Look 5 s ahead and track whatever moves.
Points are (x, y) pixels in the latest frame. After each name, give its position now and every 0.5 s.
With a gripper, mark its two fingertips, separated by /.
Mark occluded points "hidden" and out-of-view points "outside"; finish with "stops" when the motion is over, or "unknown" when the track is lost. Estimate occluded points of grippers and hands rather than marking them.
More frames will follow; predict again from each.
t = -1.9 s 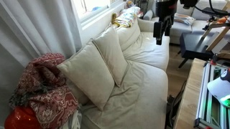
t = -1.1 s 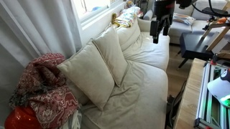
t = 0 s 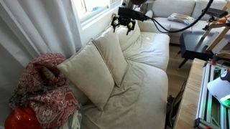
smaller beige pillow: (111, 54) (111, 54) (111, 54) (111, 54) (111, 54) (111, 55) (111, 55) (113, 56) (116, 56) (113, 56) (111, 57)
gripper: (126, 35)/(114, 32) (119, 38)/(108, 34) (118, 38)/(107, 34) (114, 38)/(104, 33) (111, 39)/(102, 34) (109, 40)/(102, 36) (106, 39)/(103, 38) (110, 37)/(108, 36) (117, 29)/(115, 29) (115, 24)/(113, 24) (113, 24)/(104, 23)

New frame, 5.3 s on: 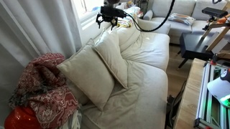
smaller beige pillow: (111, 57) (111, 57) (111, 57) (111, 57) (116, 54) (120, 50) (131, 45) (131, 56) (131, 61) (130, 66) (130, 68)
gripper: (111, 30)/(100, 28) (111, 39)/(101, 38) (108, 41)/(98, 40) (105, 43)/(101, 43) (108, 41)/(106, 41) (118, 28)/(116, 29) (128, 23)/(126, 24) (129, 40)/(128, 41) (129, 42)/(128, 43) (128, 54)/(128, 56) (131, 59)/(131, 60)

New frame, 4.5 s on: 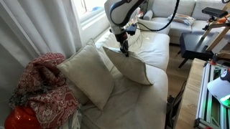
smaller beige pillow: (130, 66) (130, 68) (128, 74) (126, 81) (124, 86) stops
gripper: (128, 55)/(128, 56) (131, 59)/(131, 60) (132, 56)/(135, 61) (128, 56)/(130, 62) (124, 50)/(122, 55) (117, 56)/(112, 62) (116, 62)/(111, 69) (115, 75)/(111, 86) (114, 79)/(109, 90) (113, 79)/(106, 87) (111, 82)/(108, 86)

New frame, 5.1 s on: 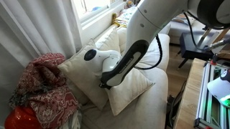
smaller beige pillow: (123, 86) (126, 84) (130, 83) (135, 85) (134, 92) (132, 99) stops
gripper: (111, 83)/(109, 86) (114, 80)/(113, 81) (120, 77)/(120, 78) (129, 79)/(129, 80) (134, 83)/(137, 85) (125, 74)/(130, 82) (120, 68)/(123, 77) (113, 66)/(112, 75) (103, 55)/(97, 61) (100, 54)/(93, 60) (96, 52)/(86, 55)

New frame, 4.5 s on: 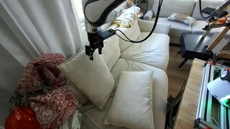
larger beige pillow: (90, 73) (90, 73) (90, 73) (90, 73) (91, 73) (90, 71) (85, 67) (83, 70) (86, 72) (91, 73) (96, 73)
gripper: (100, 54)/(93, 60) (96, 51)/(85, 54) (94, 49)/(81, 50) (92, 52)/(83, 50) (90, 52)/(87, 51) (93, 48)/(91, 47) (89, 39)/(87, 38) (91, 39)/(88, 39) (91, 40)/(88, 39) (93, 39)/(90, 38) (104, 47)/(103, 47)

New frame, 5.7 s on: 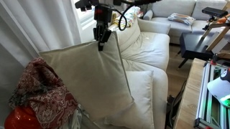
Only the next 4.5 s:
larger beige pillow: (92, 76) (95, 77) (110, 77) (114, 77) (112, 83) (102, 97) (89, 110) (79, 115) stops
gripper: (101, 51)/(99, 50) (98, 47)/(98, 46) (114, 54)/(114, 54) (117, 48)/(117, 49) (117, 41)/(116, 43) (117, 40)/(116, 44) (117, 37)/(114, 45) (112, 38)/(108, 46) (101, 63)/(96, 67) (90, 93)/(81, 91)

